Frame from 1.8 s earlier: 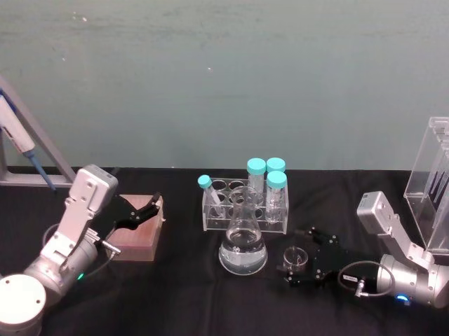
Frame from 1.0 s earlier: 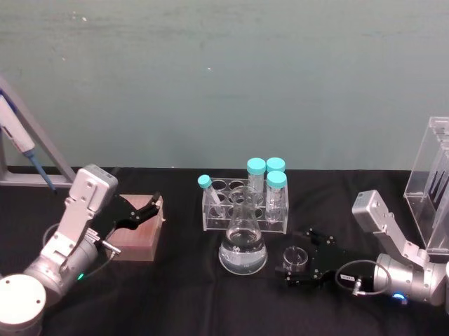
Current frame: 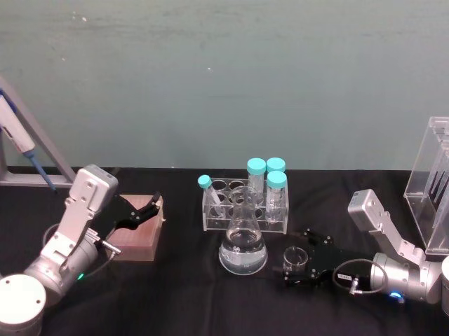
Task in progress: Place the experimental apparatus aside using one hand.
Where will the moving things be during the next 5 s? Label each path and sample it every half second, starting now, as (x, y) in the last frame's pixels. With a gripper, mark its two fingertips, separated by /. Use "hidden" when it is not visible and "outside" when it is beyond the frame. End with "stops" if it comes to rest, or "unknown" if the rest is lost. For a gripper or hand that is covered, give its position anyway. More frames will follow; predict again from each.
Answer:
small glass beaker: (295, 261) (295, 261) (298, 259) (300, 257) (310, 240) (322, 219) (335, 201) (344, 189) (348, 185) (360, 183) (369, 183)
robot's right gripper: (278, 272)/(295, 238) (279, 271)/(295, 240) (282, 263)/(291, 246) (283, 262)/(292, 245) (289, 244)/(299, 229) (307, 217)/(319, 203) (320, 195)/(335, 183) (328, 182)/(345, 173) (335, 179)/(353, 171) (349, 174)/(368, 168) (358, 175)/(378, 171)

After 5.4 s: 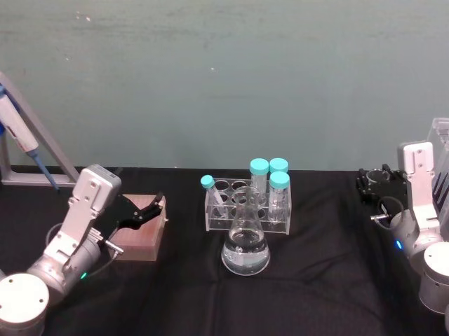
small glass beaker: (375, 183) (384, 183) (390, 187) (392, 191) (392, 194) (390, 196) (386, 197) (386, 199) (386, 203) stops
robot's right gripper: (365, 174)/(385, 170) (374, 173)/(395, 170) (379, 177)/(400, 175) (381, 180)/(402, 177) (382, 182)/(403, 179) (380, 186)/(400, 183) (378, 188)/(397, 185) (378, 187)/(398, 185) (377, 188)/(399, 185) (369, 189)/(407, 184) (369, 189)/(408, 184)

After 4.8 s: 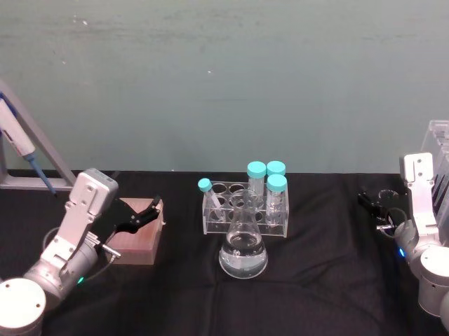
robot's right gripper: (369, 189)/(408, 184) (369, 189)/(408, 184) (366, 183)/(406, 176) (362, 173)/(403, 165) (351, 171)/(392, 160) (344, 180)/(383, 164) (335, 198)/(370, 178) (319, 214)/(352, 190) (303, 226)/(332, 198) (288, 234)/(314, 204) (279, 237)/(303, 205)

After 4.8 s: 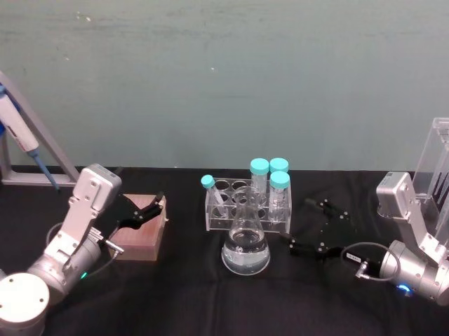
robot's right gripper: (282, 237)/(307, 206) (274, 237)/(297, 204) (264, 237)/(286, 203) (257, 235)/(277, 201) (250, 233)/(270, 199) (246, 228)/(265, 194) (240, 226)/(258, 192) (234, 227)/(252, 193) (232, 225)/(250, 192) (231, 220)/(249, 187) (229, 222)/(247, 189)

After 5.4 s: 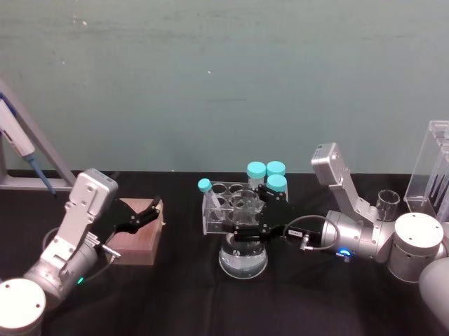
conical glass flask with liquid: (243, 241) (243, 241) (244, 239) (244, 238) (245, 237) (247, 236) (250, 235) (259, 232) (279, 229) (303, 225) (328, 222)
robot's right gripper: (228, 222)/(246, 189) (226, 223)/(244, 191) (225, 223)/(244, 191) (226, 223)/(244, 192) (229, 215)/(239, 198) (230, 214)/(239, 199) (232, 213)/(240, 198) (242, 210)/(251, 195) (265, 204)/(275, 190) (291, 200)/(303, 188) (316, 195)/(329, 185)

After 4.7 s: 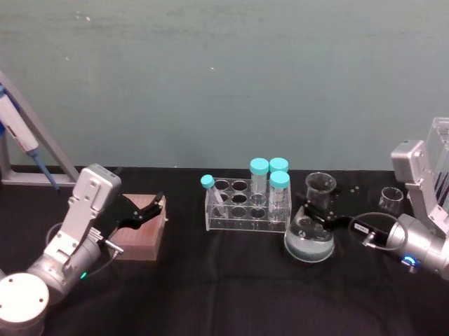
conical glass flask with liquid: (313, 223) (337, 221) (358, 218) (374, 219) (384, 222) (390, 223) (393, 223) (396, 222) stops
robot's right gripper: (301, 197)/(314, 185) (326, 195)/(340, 185) (350, 189)/(364, 180) (364, 191)/(379, 182) (375, 194)/(391, 186) (381, 195)/(397, 187) (383, 195)/(399, 188) (386, 193)/(403, 185) stops

